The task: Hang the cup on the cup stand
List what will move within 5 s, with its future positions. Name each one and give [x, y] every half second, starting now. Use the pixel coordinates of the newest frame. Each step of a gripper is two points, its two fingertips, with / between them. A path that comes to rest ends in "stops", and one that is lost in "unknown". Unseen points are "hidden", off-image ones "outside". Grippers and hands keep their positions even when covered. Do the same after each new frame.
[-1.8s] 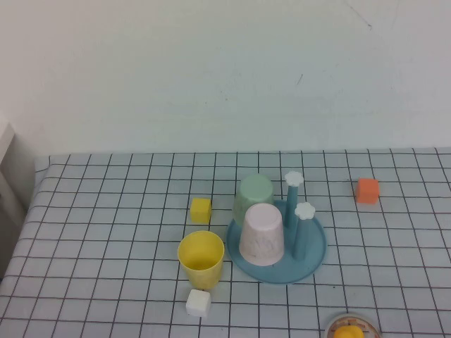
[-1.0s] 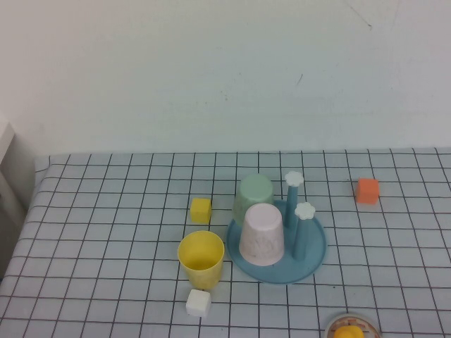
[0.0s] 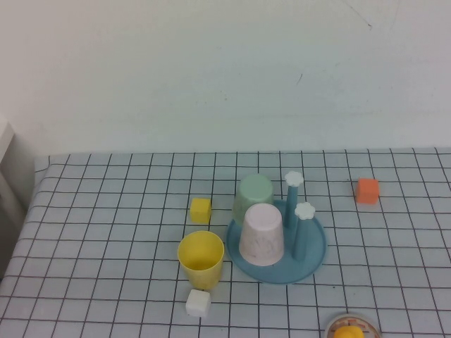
yellow cup: [201, 258] [201, 258] [201, 258] [201, 258] [201, 258] [201, 258] [188, 179] [172, 80] [173, 16] [226, 99] [204, 176]
robot's left gripper: outside outside outside outside outside outside outside outside outside outside [105, 230]/[66, 179]
robot's right gripper: outside outside outside [260, 246]/[260, 246] [205, 271]/[204, 253] [204, 278]/[201, 257] [203, 276]/[202, 274] [166, 165]/[166, 163] outside [235, 146]/[236, 142] [207, 235]/[207, 230]

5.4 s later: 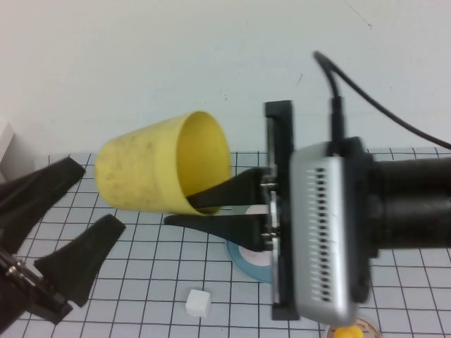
yellow cup: [164, 165] [103, 174] [87, 175] [134, 162] [214, 142] [281, 130] [294, 149] [293, 175] [291, 193] stops
robot's left gripper: [118, 214]/[79, 161] [104, 194]/[63, 144] [97, 188]/[71, 149] [69, 104]/[87, 94] [156, 90]/[192, 112] [283, 107]/[313, 129] [292, 138]/[320, 153] [280, 147]/[311, 163] outside outside outside
robot's right gripper: [163, 212]/[163, 208] [85, 227]/[85, 223] [80, 260]/[80, 209] [169, 335]/[161, 259] [416, 319]/[416, 317] outside outside outside outside stops

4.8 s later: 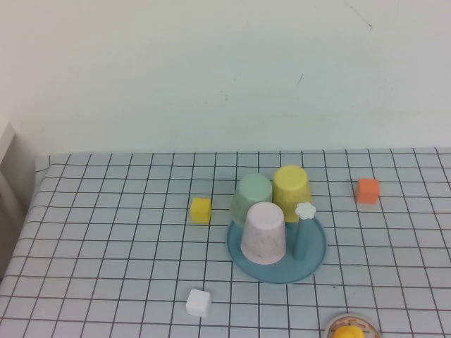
robot's left gripper: outside [4, 252]/[4, 252] outside outside outside outside stops

